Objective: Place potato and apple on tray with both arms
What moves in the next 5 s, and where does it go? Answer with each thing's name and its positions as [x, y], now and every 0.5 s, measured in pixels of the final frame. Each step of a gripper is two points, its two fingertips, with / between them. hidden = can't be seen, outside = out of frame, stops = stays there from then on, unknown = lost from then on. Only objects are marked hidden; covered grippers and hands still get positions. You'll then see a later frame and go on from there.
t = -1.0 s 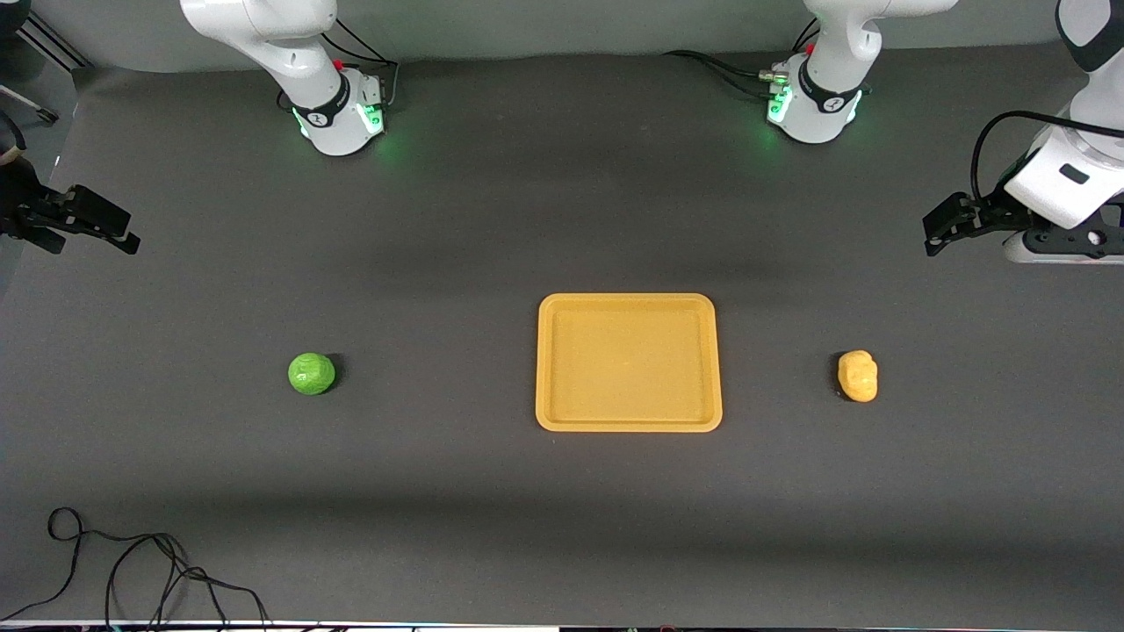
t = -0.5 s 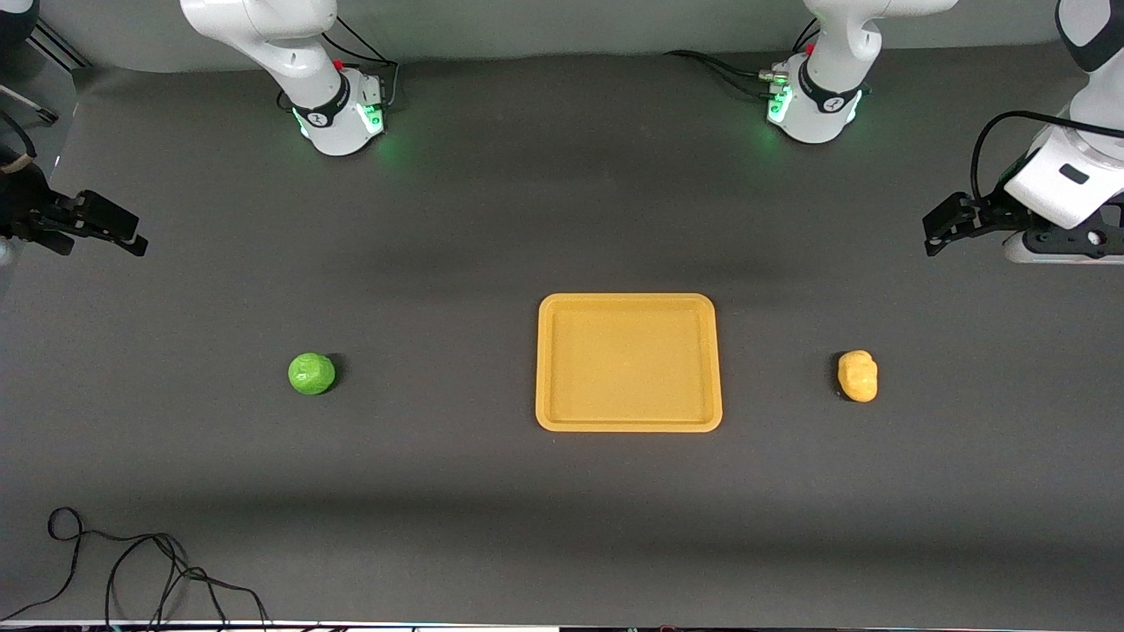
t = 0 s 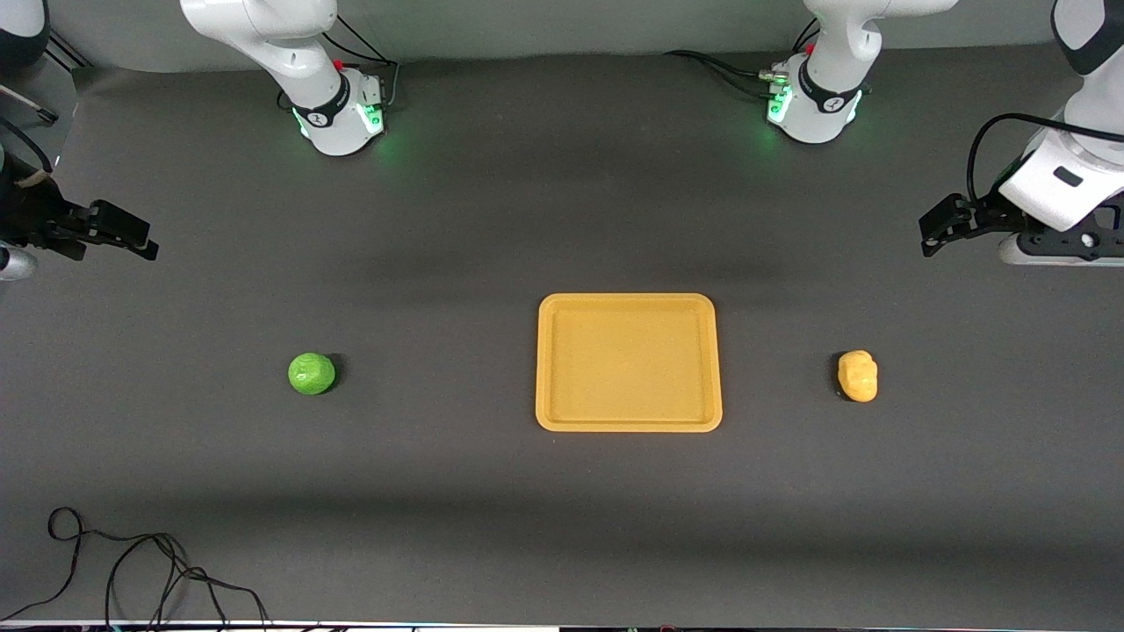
green apple: [311, 372] [311, 372] [311, 372] [311, 372] [311, 372] [311, 373] [322, 373] [393, 357] [464, 342] [510, 344] [549, 351]
yellow potato: [857, 376] [857, 376] [857, 376] [854, 375] [842, 370] [798, 352] [705, 350] [698, 354] stops
robot's left gripper: [929, 250]/[1001, 251] [902, 284]/[968, 286] [843, 364]/[896, 366] [825, 376]/[874, 380] [831, 376]/[862, 378] [784, 358]/[815, 356] [688, 354]/[718, 350] [680, 357]/[708, 352] [674, 359]/[721, 351] [769, 322]/[828, 317] [909, 260]/[980, 258]
robot's right gripper: [86, 253]/[153, 254] [92, 261]/[159, 258] [128, 294]/[191, 290] [202, 332]/[256, 329] [267, 353]/[313, 349] [279, 369]/[324, 365] [290, 379]/[324, 378] [285, 357]/[323, 355] [420, 335]/[457, 342] [548, 336]/[583, 346] [579, 350]/[611, 362]

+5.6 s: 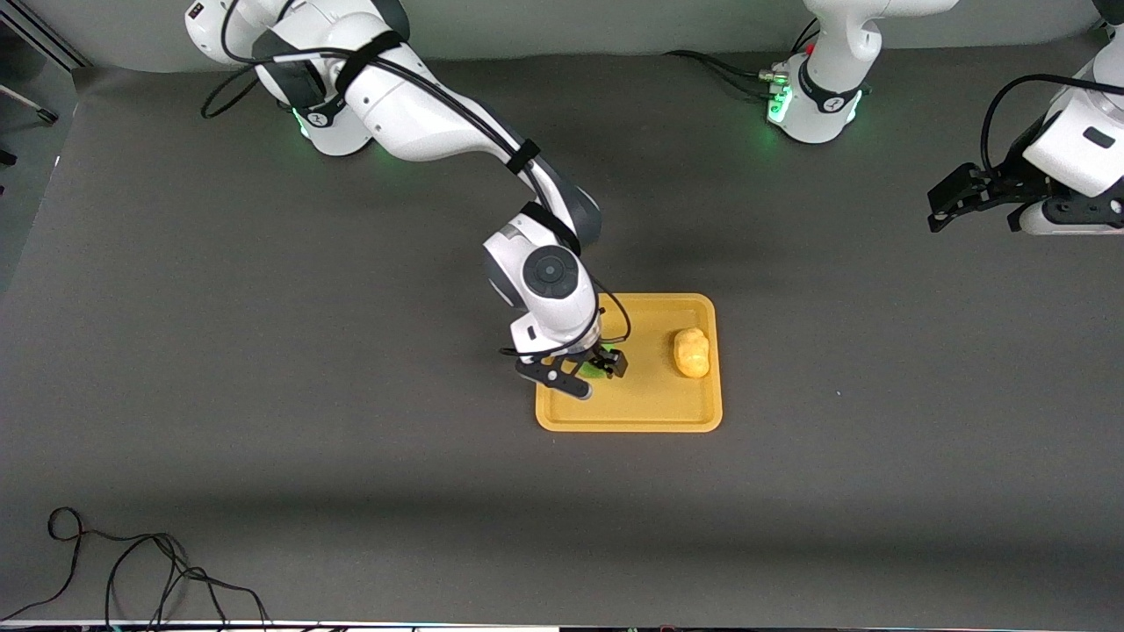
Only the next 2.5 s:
robot's right gripper: [565, 357]/[609, 374] [433, 339]/[486, 360] [255, 324]/[316, 336] [152, 312]/[211, 324] [130, 295]/[192, 305] [144, 282]/[206, 287]

